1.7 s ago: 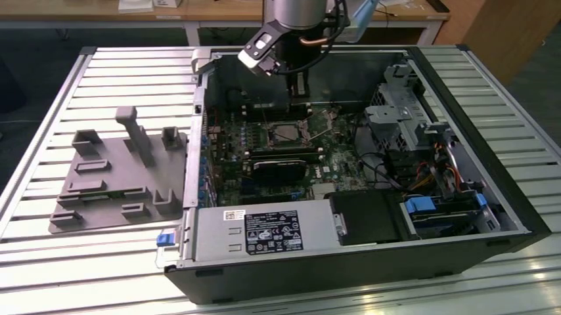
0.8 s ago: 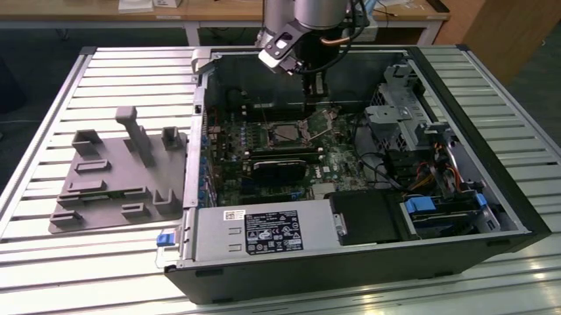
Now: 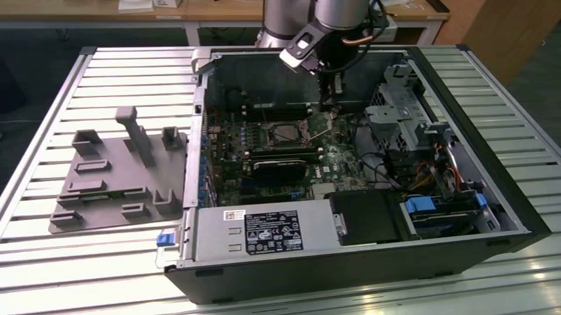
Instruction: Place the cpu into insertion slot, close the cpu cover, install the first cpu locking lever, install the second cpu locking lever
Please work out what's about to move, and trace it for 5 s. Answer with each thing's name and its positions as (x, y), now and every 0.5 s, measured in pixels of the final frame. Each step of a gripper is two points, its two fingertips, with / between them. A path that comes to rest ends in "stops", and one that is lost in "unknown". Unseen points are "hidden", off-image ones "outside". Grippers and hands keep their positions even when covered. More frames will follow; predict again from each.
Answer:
gripper: (323, 115)/(323, 115) (332, 115)/(332, 115) (335, 115)/(335, 115) (338, 115)/(338, 115) (340, 117)/(340, 117) (340, 120)/(340, 120) (340, 122)/(339, 122) stops

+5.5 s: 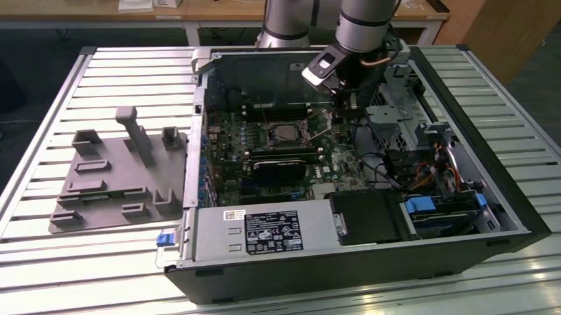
metal cpu locking lever: (320, 130) (318, 129) (318, 129) (318, 129) (316, 128) (315, 127) (313, 127) (310, 126) (308, 126) stops
gripper: (335, 126)/(335, 126) (332, 126)/(332, 126) (331, 126)/(331, 126) (330, 126)/(330, 126) (328, 126)/(328, 126) (324, 127)/(324, 127) (319, 127)/(319, 127) (314, 127)/(314, 127) (311, 127)/(311, 127) stops

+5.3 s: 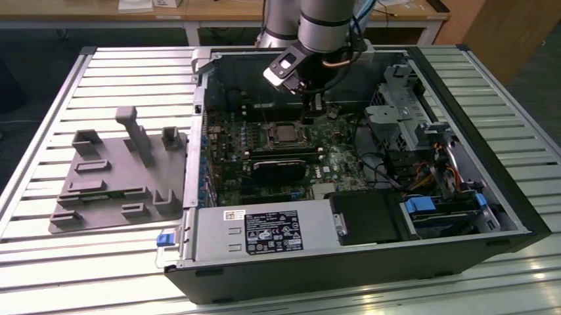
gripper: (306, 127)/(306, 127) (299, 128)/(299, 128) (293, 130)/(293, 130) (288, 131)/(288, 131) stops

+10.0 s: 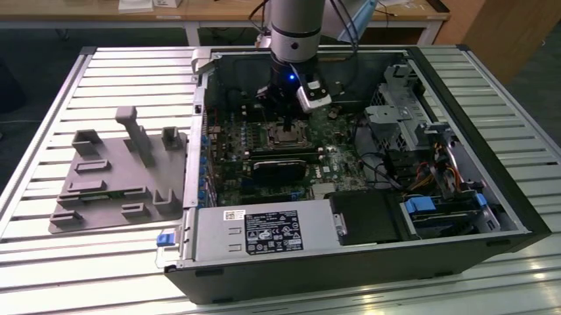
metal cpu locking lever: (295, 133) (294, 134) (293, 135) (293, 136) (291, 137) (290, 139) (289, 140) stops
gripper: (288, 132)/(288, 132) (288, 132)/(288, 132) (289, 133)/(289, 133) (288, 134)/(288, 134) (285, 134)/(285, 134) (279, 135)/(279, 135) (276, 136)/(276, 136) stops

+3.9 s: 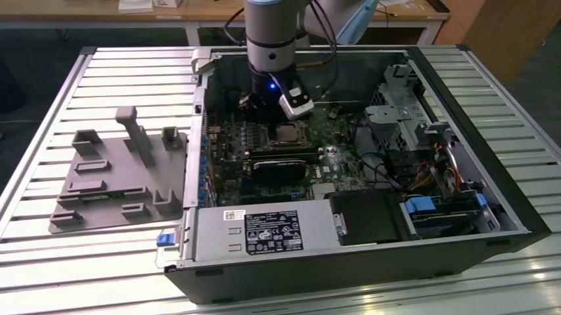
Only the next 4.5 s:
gripper: (273, 138)/(273, 138) (273, 138)/(273, 138) (275, 138)/(275, 138) (276, 138)/(276, 138) (276, 138)/(276, 138) (276, 136)/(276, 136) (278, 136)/(278, 136) (280, 136)/(280, 136) (288, 135)/(288, 135) (289, 135)/(289, 135)

